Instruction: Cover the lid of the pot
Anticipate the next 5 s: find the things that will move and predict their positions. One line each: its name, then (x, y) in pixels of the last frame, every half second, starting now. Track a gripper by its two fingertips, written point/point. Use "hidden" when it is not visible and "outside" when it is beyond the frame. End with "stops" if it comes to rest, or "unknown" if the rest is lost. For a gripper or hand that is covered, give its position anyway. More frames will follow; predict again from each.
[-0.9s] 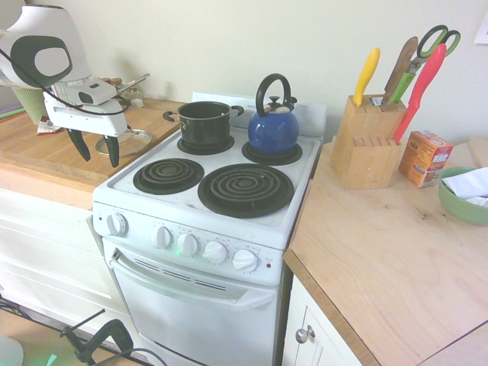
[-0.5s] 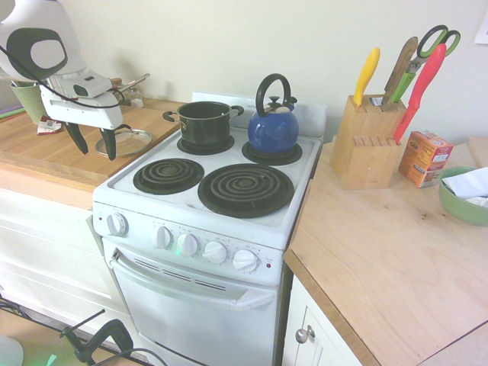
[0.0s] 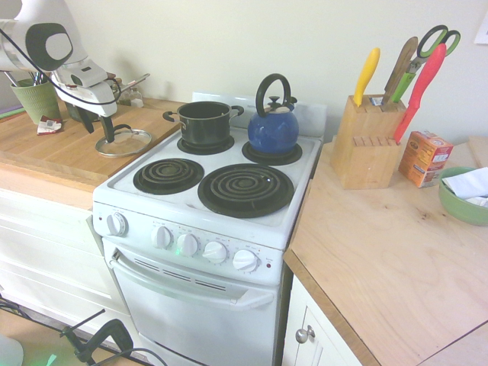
glass pot lid: (124, 141) (124, 141) (124, 141) (124, 141) (123, 140) (122, 139) (134, 133) (162, 121) (191, 109) (207, 102) (209, 101)
gripper: (110, 138)/(93, 130) (126, 133)/(116, 123) (124, 136)/(115, 127) (124, 135)/(117, 128) (124, 134)/(120, 130) (123, 131)/(122, 131) (129, 120)/(129, 120) (156, 86)/(156, 86) (197, 91)/(197, 91) (211, 94)/(211, 94) (214, 95)/(214, 95)

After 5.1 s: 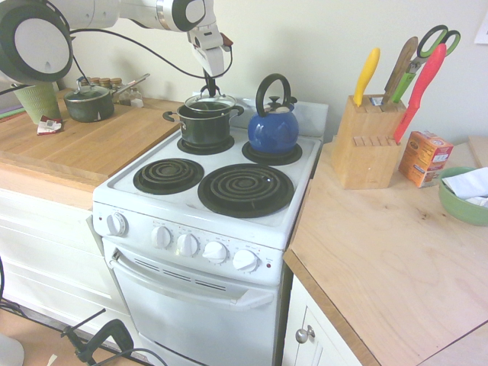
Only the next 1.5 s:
glass pot lid: (210, 101) (203, 104) (201, 105) (201, 108)

